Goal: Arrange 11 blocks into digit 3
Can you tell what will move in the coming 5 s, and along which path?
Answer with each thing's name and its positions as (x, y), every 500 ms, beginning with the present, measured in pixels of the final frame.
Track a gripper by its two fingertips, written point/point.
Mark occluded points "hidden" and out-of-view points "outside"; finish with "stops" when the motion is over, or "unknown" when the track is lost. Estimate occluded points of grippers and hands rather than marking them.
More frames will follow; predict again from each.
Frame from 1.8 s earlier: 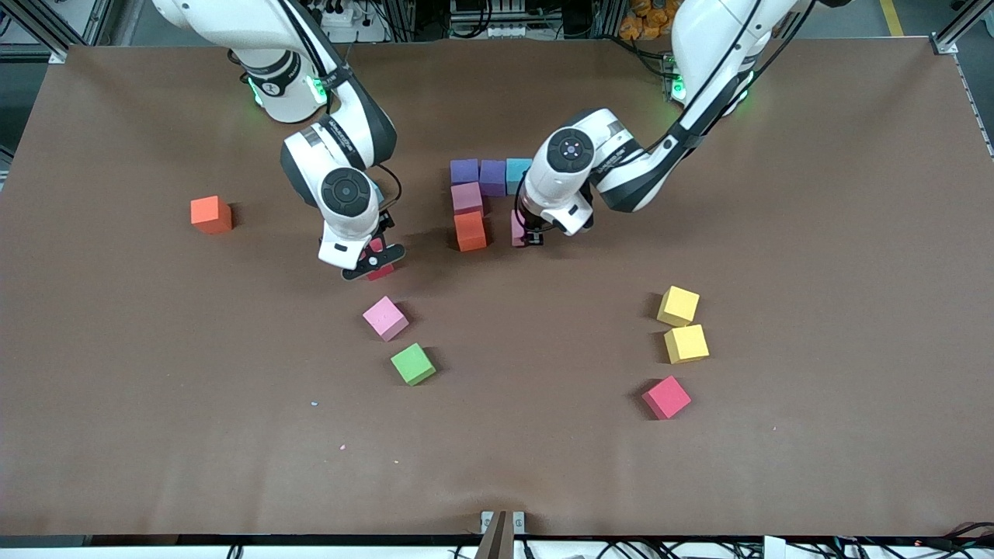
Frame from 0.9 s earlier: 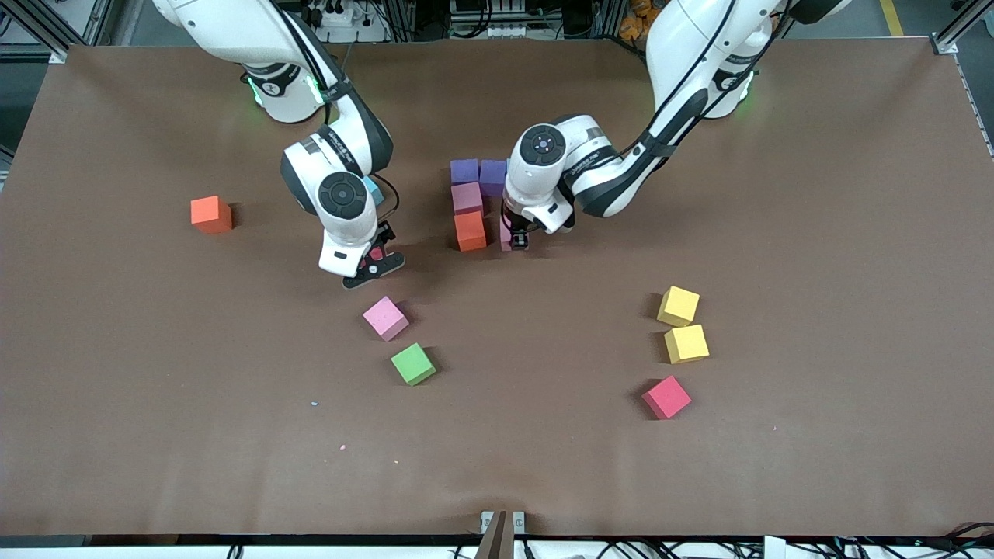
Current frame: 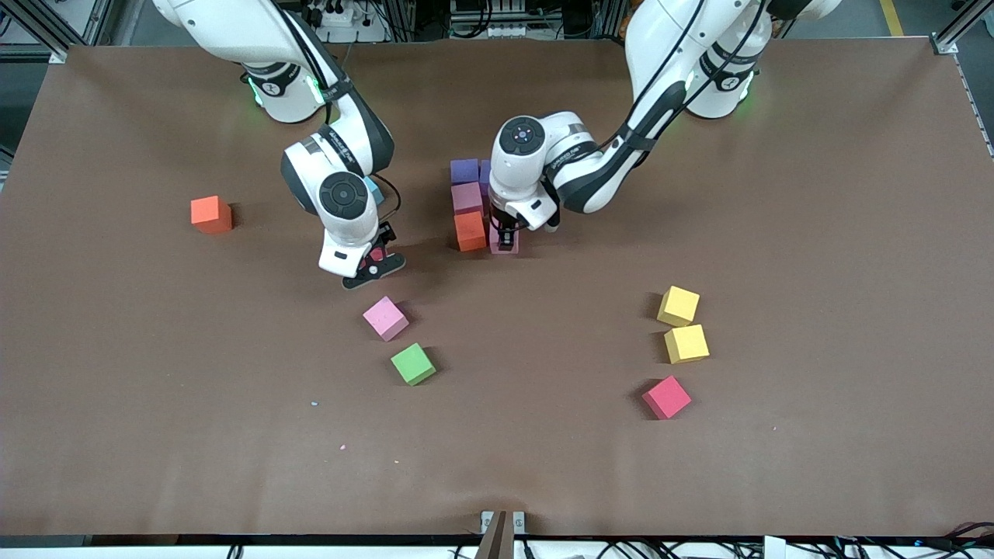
red block: (374, 258) (375, 258) (380, 260) (384, 263) (385, 265) (392, 266) (401, 270) (411, 273) (438, 272) (467, 268) (467, 266)
robot's left gripper: (503, 246)/(502, 223) (496, 242)/(497, 220) (491, 237)/(493, 215) (491, 236)/(493, 215) (491, 241)/(494, 209) (494, 246)/(496, 211) (491, 230)/(495, 195) (533, 255)/(540, 217) (606, 307)/(614, 266) (666, 336)/(676, 293) (687, 343)/(696, 299)
robot's right gripper: (342, 263)/(379, 246) (344, 264)/(382, 248) (353, 268)/(390, 252) (360, 268)/(386, 257) (366, 262)/(390, 254) (374, 260)/(399, 253) (378, 263)/(402, 257) (388, 269)/(413, 265) (426, 270)/(451, 269) (457, 266)/(481, 267) (453, 266)/(477, 267)

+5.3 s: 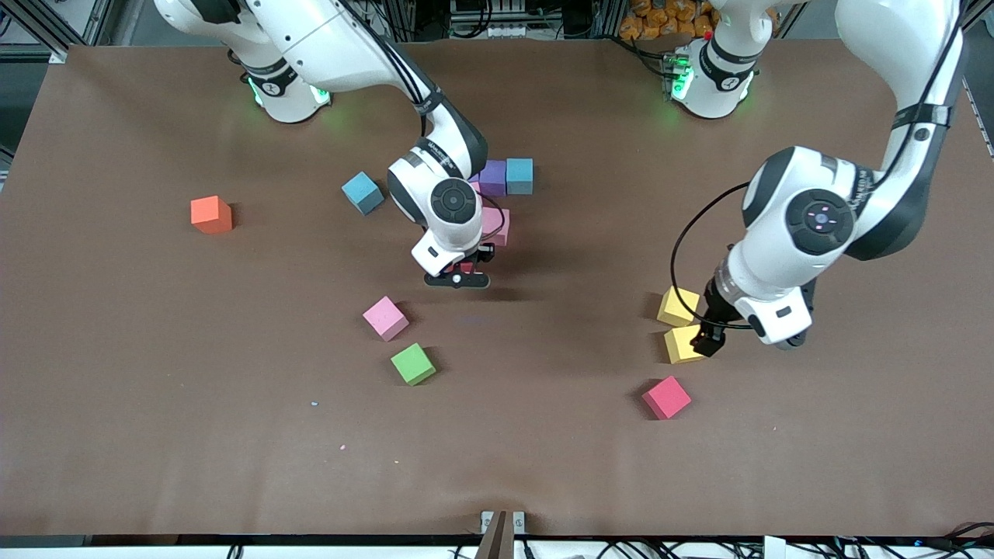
robot's left gripper: (698, 344)/(709, 299) (719, 346)/(736, 302) (727, 349)/(746, 305) (728, 349)/(747, 305) (727, 349)/(747, 305) (726, 348)/(746, 305) (727, 342)/(750, 299) (734, 340)/(759, 297) (742, 341)/(776, 306) (732, 383)/(764, 352) (687, 407)/(715, 374)
robot's right gripper: (449, 261)/(473, 262) (449, 260)/(473, 261) (449, 259)/(473, 260) (450, 257)/(474, 258) (451, 256)/(475, 257) (451, 254)/(478, 254) (445, 251)/(484, 250) (444, 243)/(485, 243) (405, 251)/(450, 252) (341, 281)/(386, 283) (324, 304)/(369, 308)

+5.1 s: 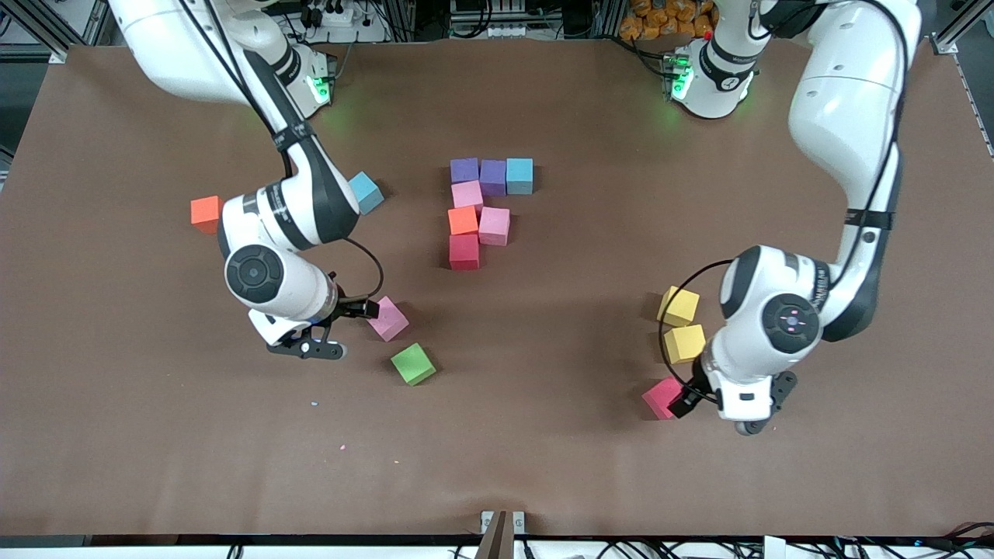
pink block: (385, 318) (385, 318) (385, 318) (385, 318) (385, 317) (385, 316) (385, 315) (385, 312) (394, 305) (419, 297) (452, 286)
red block: (666, 398) (666, 398) (666, 398) (669, 395) (643, 360) (607, 313) (571, 266) (548, 242) (541, 233) (529, 226) (528, 225)
robot's left gripper: (676, 407)/(704, 373) (664, 411)/(691, 378) (657, 409)/(684, 379) (659, 405)/(686, 378) (645, 397)/(656, 373) (598, 340)/(603, 314) (565, 276)/(566, 251) (542, 250)/(541, 227) (539, 244)/(536, 222) (527, 234)/(525, 212) (526, 235)/(524, 213)
robot's right gripper: (323, 309)/(367, 314) (319, 330)/(362, 337) (319, 338)/(360, 347) (337, 328)/(373, 347) (358, 301)/(383, 329) (379, 295)/(401, 322) (376, 298)/(396, 323) (374, 299)/(395, 312) (380, 295)/(404, 300) (407, 287)/(432, 286) (437, 274)/(463, 275)

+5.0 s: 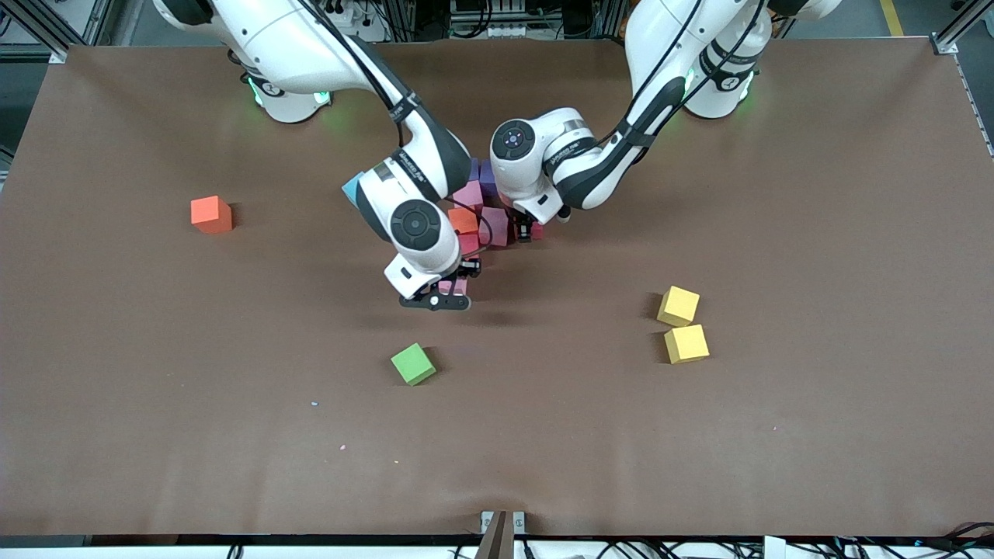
robot's left gripper: (526, 235)/(524, 213) (525, 239)/(524, 217) (523, 240)/(522, 218) (523, 239)/(522, 218) (522, 239)/(521, 217) (521, 239)/(520, 217) (520, 238)/(519, 217) (517, 244)/(517, 209) (517, 245)/(518, 210) (537, 244)/(538, 207) (604, 303)/(612, 263)
robot's right gripper: (437, 274)/(463, 275) (453, 272)/(477, 274) (454, 273)/(479, 275) (455, 273)/(478, 273) (455, 273)/(477, 273) (450, 273)/(479, 273) (444, 273)/(484, 272) (437, 268)/(481, 269) (378, 289)/(423, 297) (297, 296)/(344, 303) (227, 298)/(276, 303)

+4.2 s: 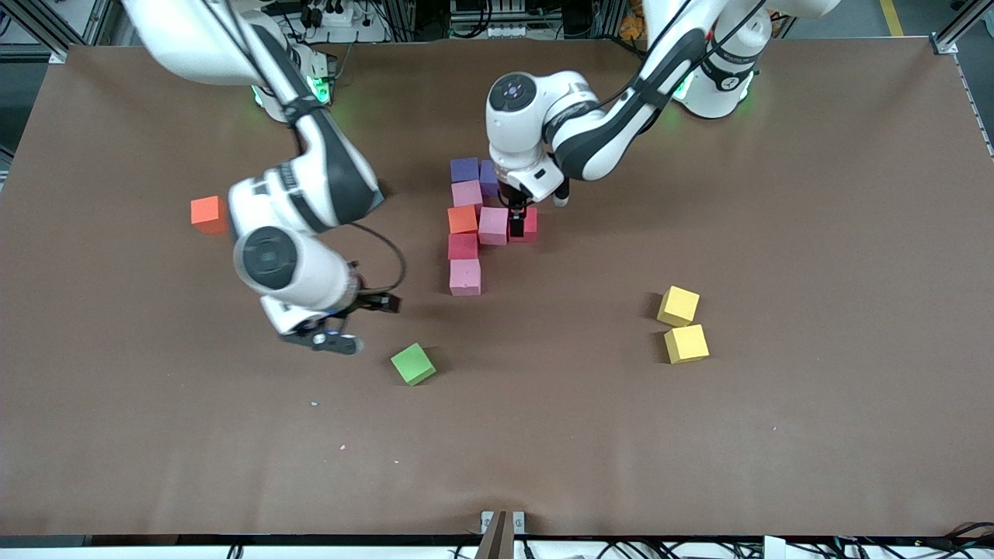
yellow block: (686, 343) (686, 343) (686, 343) (686, 343) (686, 343) (686, 343) (686, 343) (673, 343) (637, 339) (566, 317) (529, 298)
robot's left gripper: (518, 234)/(519, 199) (565, 269)/(569, 231) (637, 324)/(650, 284) (667, 345)/(694, 312) (684, 360)/(719, 337) (686, 363)/(724, 345) (678, 361)/(716, 345) (668, 357)/(697, 345) (633, 358)/(652, 341) (565, 331)/(575, 309) (531, 307)/(537, 285)
robot's right gripper: (343, 298)/(388, 307) (260, 295)/(309, 300) (217, 298)/(267, 304) (189, 292)/(241, 300) (180, 292)/(231, 301) (177, 293)/(227, 302) (173, 294)/(224, 300) (176, 296)/(227, 301) (173, 297)/(226, 300) (162, 300)/(215, 299) (154, 302)/(207, 299)

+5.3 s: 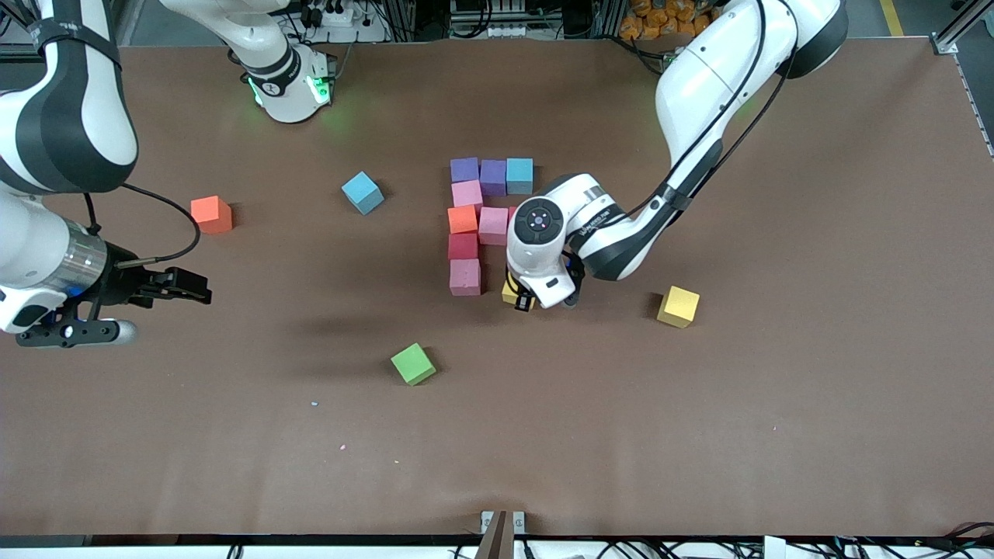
yellow block: (519, 290) (504, 289) (495, 284) stops
robot's left gripper: (524, 301)/(529, 279) (511, 302)/(512, 280) (502, 294)/(500, 272) (501, 293)/(500, 271) (500, 302)/(497, 264) (507, 300)/(508, 259) (590, 325)/(597, 282) (669, 320)/(685, 281) (683, 317)/(700, 278) (689, 323)/(703, 285) (677, 321)/(690, 287)
robot's right gripper: (154, 302)/(207, 298) (149, 303)/(202, 300) (130, 308)/(183, 307) (129, 309)/(182, 309) (129, 310)/(182, 309) (129, 310)/(182, 309) (126, 311)/(179, 310) (122, 311)/(175, 310) (122, 306)/(176, 305) (111, 300)/(166, 300) (96, 302)/(153, 299)

